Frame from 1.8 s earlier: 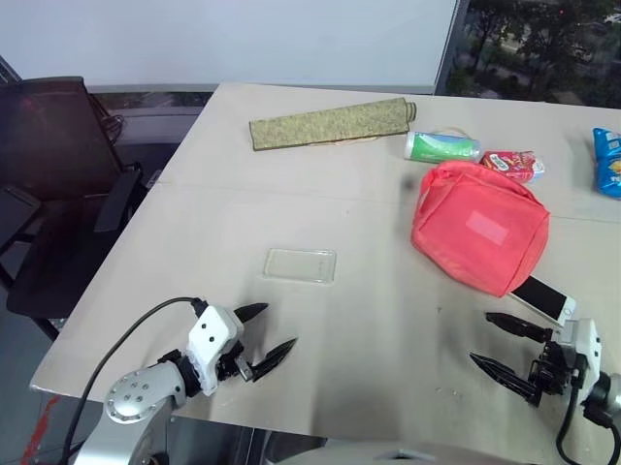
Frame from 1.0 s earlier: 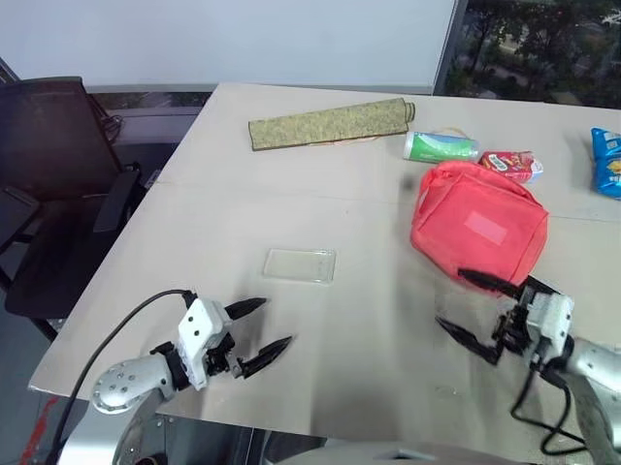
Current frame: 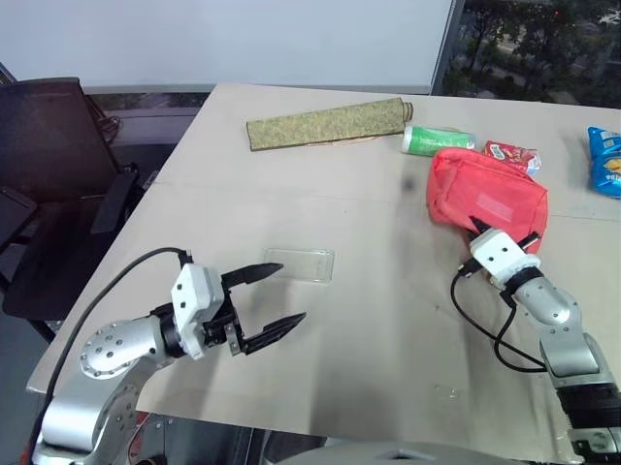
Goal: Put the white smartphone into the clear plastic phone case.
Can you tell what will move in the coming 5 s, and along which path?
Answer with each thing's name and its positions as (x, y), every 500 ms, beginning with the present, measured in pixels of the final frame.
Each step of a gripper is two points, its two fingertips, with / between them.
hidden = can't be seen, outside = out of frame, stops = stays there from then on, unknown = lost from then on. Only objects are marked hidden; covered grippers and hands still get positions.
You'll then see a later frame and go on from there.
red fabric pouch: (487, 199) (563, 89) (570, 153) (570, 160) (570, 166) (575, 173) (568, 170) (566, 169) (571, 173) stops
white smartphone: (533, 293) (521, 284) (517, 283) (522, 285) (528, 287) (536, 291) (529, 287) (527, 286) (533, 288) (537, 291) (528, 289)
clear plastic phone case: (298, 265) (292, 265) (289, 266) (293, 264) (297, 261) (314, 255) (342, 258) (354, 260) (358, 261) stops
green-labelled plastic roll: (440, 142) (427, 131) (423, 133) (429, 133) (436, 133) (445, 135) (438, 133) (436, 132) (441, 135) stops
small red drink carton: (511, 159) (498, 152) (494, 153) (500, 154) (506, 156) (515, 159) (508, 155) (506, 154) (511, 158) stops
left gripper: (284, 265)/(307, 313) (304, 225)/(330, 276) (316, 218)/(343, 270) (317, 236)/(335, 271) (318, 254)/(327, 272) (341, 265)/(342, 269) (388, 254)/(391, 287) (360, 246)/(371, 292) (312, 253)/(332, 296) (301, 257)/(322, 298) (300, 252)/(322, 292)
right gripper: (470, 216)/(468, 229) (593, 94)/(578, 116) (567, 155)/(549, 171) (523, 186)/(506, 211) (479, 218)/(463, 252) (451, 241)/(435, 282) (481, 241)/(461, 276) (514, 257)/(493, 288) (538, 269)/(520, 301) (541, 275)/(529, 306) (528, 276)/(520, 305)

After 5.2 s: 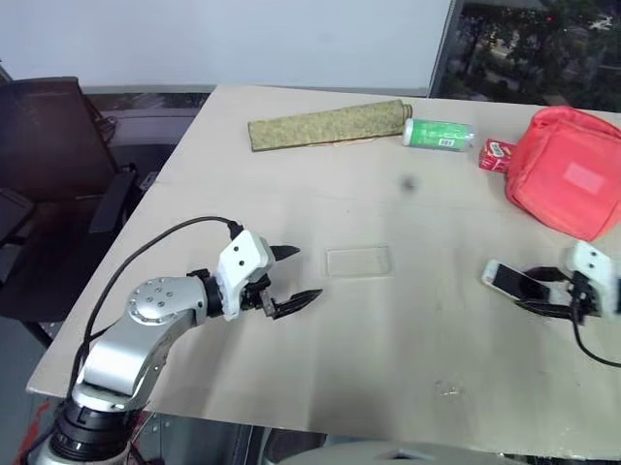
red fabric pouch: (568, 172) (566, 169) (568, 167) (568, 166) (563, 165) stops
white smartphone: (521, 287) (458, 270) (405, 261) (374, 256) (372, 261) (370, 261) (369, 262) (371, 263) (369, 262) stops
green-labelled plastic roll: (439, 135) (437, 131) (439, 130) (438, 129) (433, 129) stops
small red drink carton: (508, 158) (507, 154) (508, 153) (508, 152) (503, 151) (498, 152) (498, 152) (500, 154) (496, 153) (493, 152) (499, 151)
left gripper: (301, 250)/(323, 290) (317, 242)/(333, 270) (335, 244)/(342, 257) (355, 251)/(356, 255) (360, 256)/(361, 260) (359, 256)/(360, 260) (360, 260)/(361, 264) (361, 261)/(362, 264) (359, 260)/(360, 264) (354, 256)/(355, 260) (283, 257)/(283, 261)
right gripper: (521, 274)/(513, 303) (457, 255)/(454, 287) (405, 244)/(406, 277) (373, 238)/(375, 272) (371, 243)/(374, 276) (367, 242)/(370, 276) (363, 234)/(367, 274) (361, 221)/(364, 264) (423, 239)/(422, 244) (399, 257)/(399, 262) (398, 257)/(398, 262)

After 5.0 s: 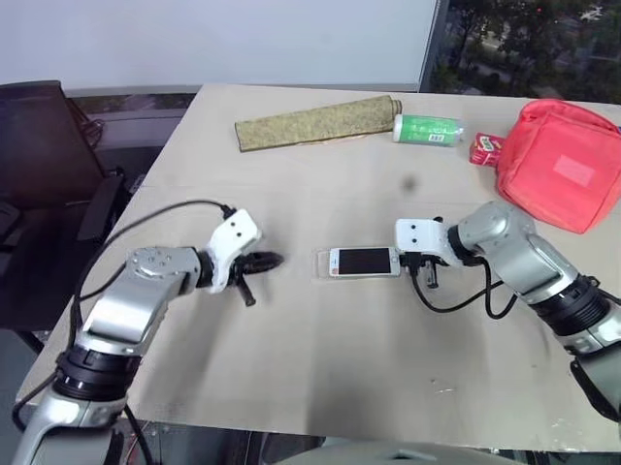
red fabric pouch: (559, 165) (556, 164) (547, 160) (543, 158) (542, 158) (537, 158) (524, 156) (550, 160) (548, 158) (544, 162) (535, 165)
white smartphone: (365, 262) (355, 257) (344, 252) (341, 250) (340, 250) (337, 249) (332, 246) (343, 246) (341, 248) (338, 248) (335, 249)
clear plastic phone case: (350, 263) (349, 259) (344, 255) (340, 254) (339, 253) (336, 252) (332, 249) (343, 248) (341, 250) (338, 250) (335, 251)
green-labelled plastic roll: (428, 130) (424, 130) (414, 130) (411, 130) (409, 130) (406, 131) (397, 132) (416, 128) (413, 127) (412, 132) (407, 137)
small red drink carton: (499, 151) (494, 151) (483, 149) (478, 148) (477, 148) (474, 149) (463, 149) (485, 148) (482, 146) (479, 151) (473, 155)
left gripper: (283, 257)/(283, 261) (298, 259)/(298, 263) (308, 257)/(308, 261) (305, 249)/(305, 252) (306, 239)/(307, 243) (307, 232)/(308, 235) (300, 232)/(301, 235) (310, 225)/(310, 229) (346, 224)/(347, 228) (346, 253)/(347, 256) (341, 255)/(342, 258)
right gripper: (398, 257)/(398, 262) (388, 252)/(388, 257) (377, 248)/(377, 253) (374, 248)/(374, 253) (373, 247)/(373, 252) (370, 247)/(370, 252) (362, 243)/(362, 248) (383, 232)/(382, 235) (364, 234)/(363, 238) (363, 243)/(362, 247) (362, 244)/(361, 248)

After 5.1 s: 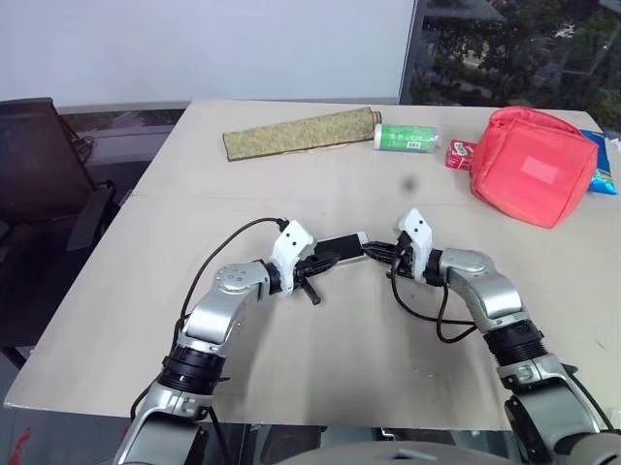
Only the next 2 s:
red fabric pouch: (534, 166) (523, 166) (512, 164) (516, 159) (517, 159)
green-labelled plastic roll: (407, 139) (400, 141) (392, 141) stops
small red drink carton: (472, 156) (463, 157) (455, 157) (456, 152) (456, 152)
right gripper: (362, 244)/(361, 248) (357, 246)/(356, 249) (351, 246)/(350, 250) (345, 236)/(344, 240) (343, 236)/(342, 240)

